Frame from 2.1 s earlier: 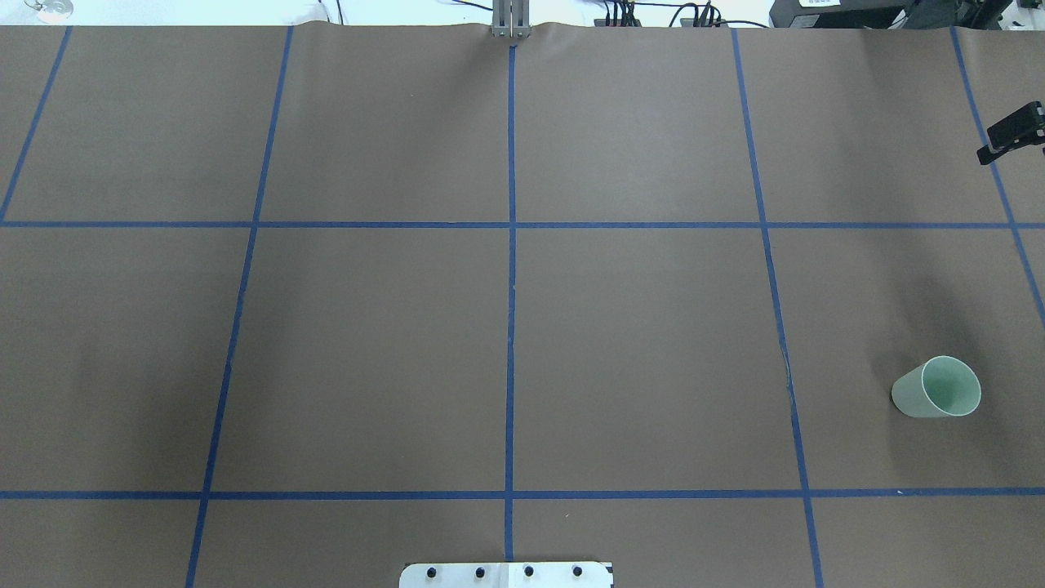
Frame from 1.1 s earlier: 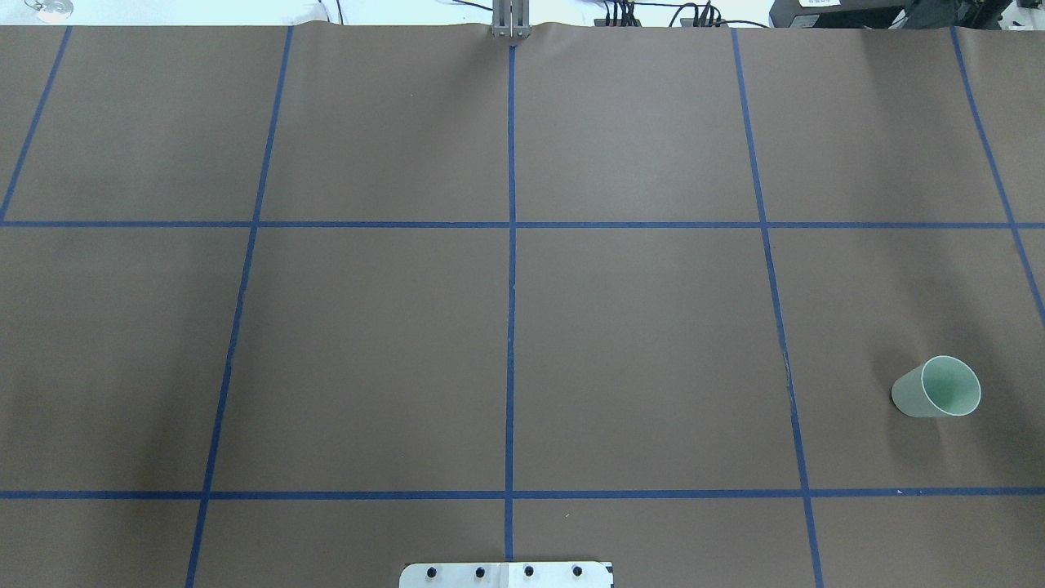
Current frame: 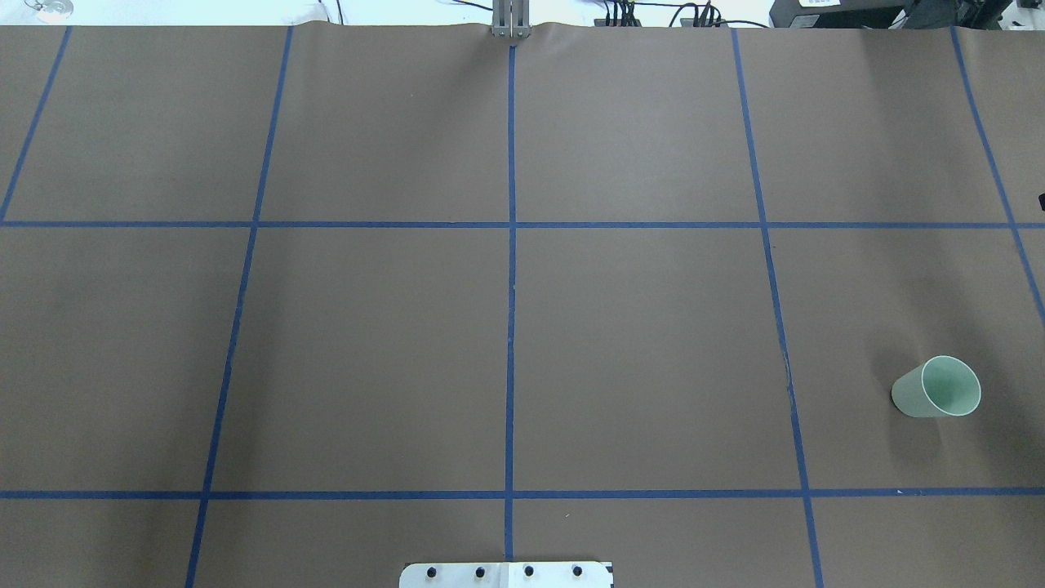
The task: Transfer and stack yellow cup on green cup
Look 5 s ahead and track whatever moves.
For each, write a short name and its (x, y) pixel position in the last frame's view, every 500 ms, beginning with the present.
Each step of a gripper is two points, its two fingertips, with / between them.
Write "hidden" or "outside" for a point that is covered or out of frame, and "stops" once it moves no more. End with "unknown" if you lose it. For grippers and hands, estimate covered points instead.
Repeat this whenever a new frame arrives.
robot's right gripper: outside (1042, 206)/outside (1015, 217)/outside (976, 233)/(1037, 232) (970, 230)/(1029, 228) stops

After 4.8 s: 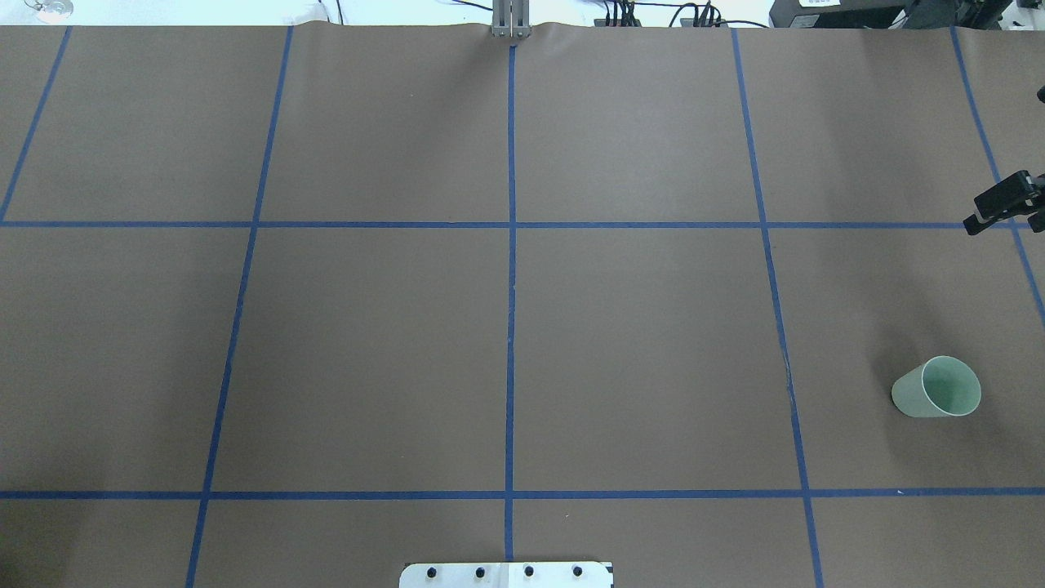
robot's right gripper: (971, 230)/(1030, 226) (970, 228)/(1029, 224) (970, 227)/(1030, 222) (970, 227)/(1030, 222) (972, 230)/(1031, 225) (970, 231)/(1029, 227) (967, 232)/(1025, 229) (961, 231)/(1017, 229) (957, 232)/(1013, 231) stops

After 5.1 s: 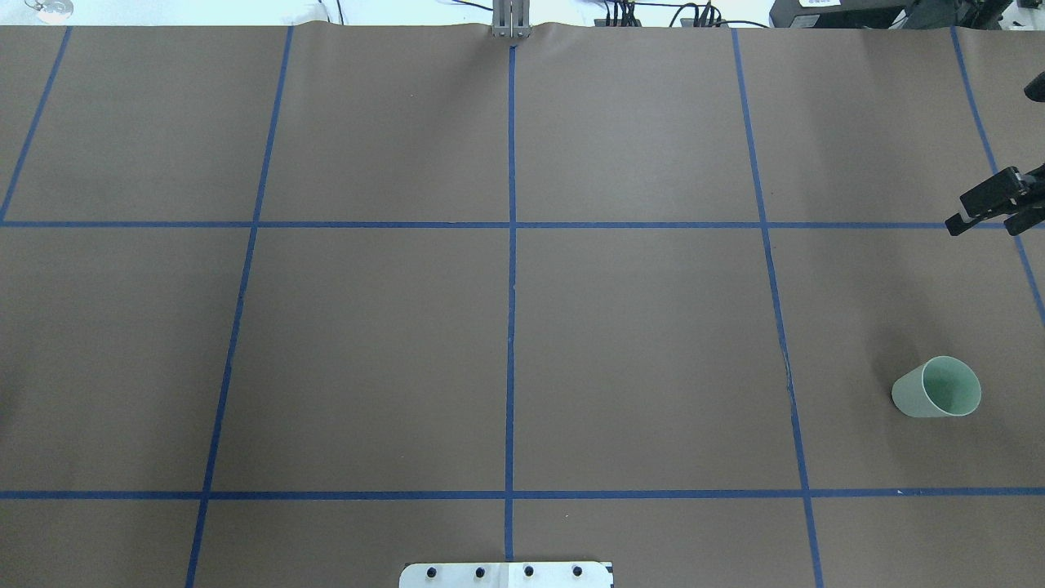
yellow cup: hidden hidden (32, 131) (264, 152) (409, 199) (474, 237) (510, 262) (547, 287) (564, 297) stops
robot's left gripper: outside outside (33, 137)/(82, 132) (287, 151)/(325, 161) (418, 199)/(448, 225) (500, 239)/(528, 273) (533, 267)/(562, 302) (560, 287)/(588, 324) (565, 288)/(594, 324) stops
robot's right gripper: (950, 231)/(1005, 230) (926, 222)/(981, 216) (885, 207)/(939, 195) (857, 194)/(909, 179) (816, 193)/(867, 175) (695, 227)/(748, 219) (647, 236)/(704, 234) (606, 249)/(665, 248) (591, 272)/(650, 269) (581, 289)/(635, 285) (581, 296)/(615, 295)

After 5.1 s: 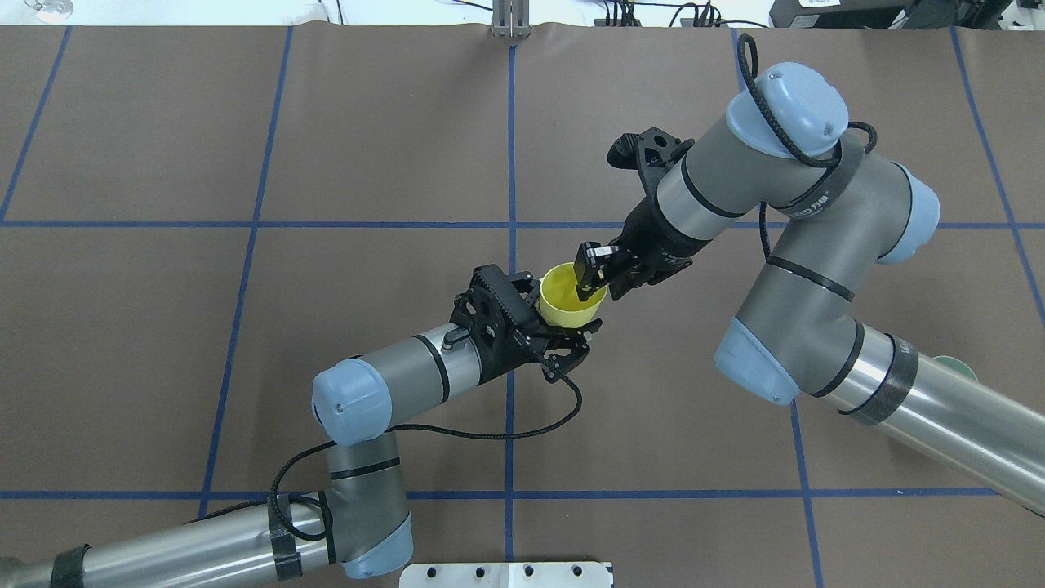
yellow cup: (570, 297) (570, 297) (573, 295) (578, 288) (626, 271) (758, 264) (938, 290) (992, 331) (994, 352) (986, 365) (971, 376)
robot's left gripper: (571, 287)/(600, 324) (572, 286)/(601, 323) (572, 286)/(602, 323) (570, 279)/(612, 330) (571, 278)/(613, 329) (566, 271)/(609, 321) (556, 260)/(602, 308) stops
robot's right gripper: (580, 296)/(613, 295) (581, 296)/(602, 295) (586, 296)/(595, 296) (592, 288)/(595, 288) (632, 274)/(635, 274) (785, 248)/(788, 248) (975, 294)/(978, 294) (1033, 342)/(1036, 343) (1018, 365)/(1022, 365) (1014, 371)/(1017, 372) (1013, 374)/(1017, 375)

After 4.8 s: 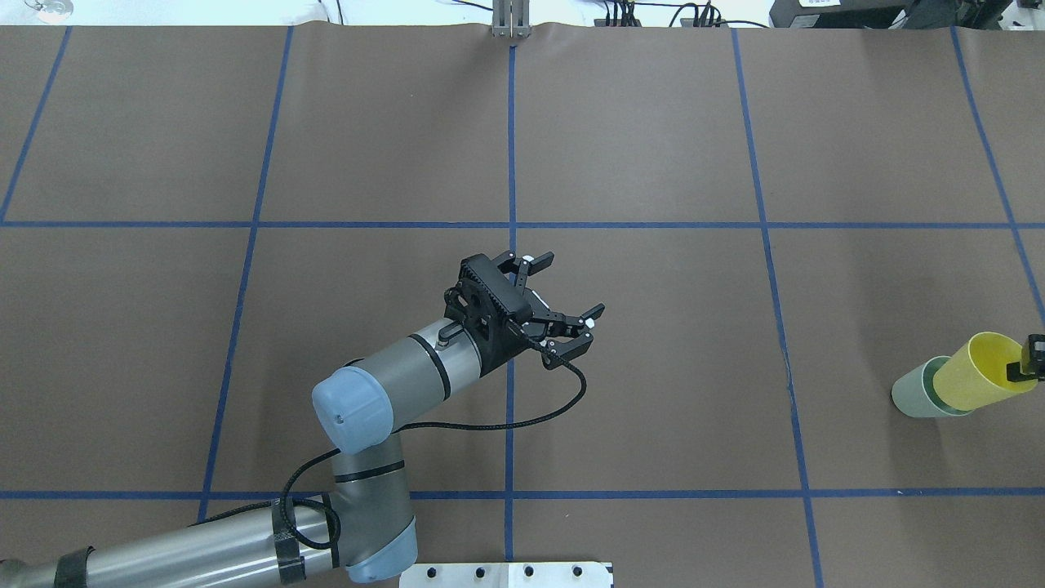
yellow cup: (981, 372) (955, 383) stops
robot's left gripper: (556, 260)/(602, 308) (556, 261)/(602, 309) (542, 242)/(590, 286) (437, 182)/(486, 214) (336, 138)/(389, 162) (267, 130)/(323, 152) (198, 104)/(263, 122) (128, 104)/(189, 115) outside/(11, 149) outside outside
robot's right gripper: (1014, 373)/(1017, 374) (1005, 374)/(1025, 379) (974, 349)/(1028, 362) (942, 255)/(1003, 273) (915, 183)/(978, 195) (909, 138)/(972, 148) (902, 133)/(963, 142) (903, 140)/(964, 147) (919, 150)/(979, 154) (974, 153)/(1036, 158) (1009, 155)/outside

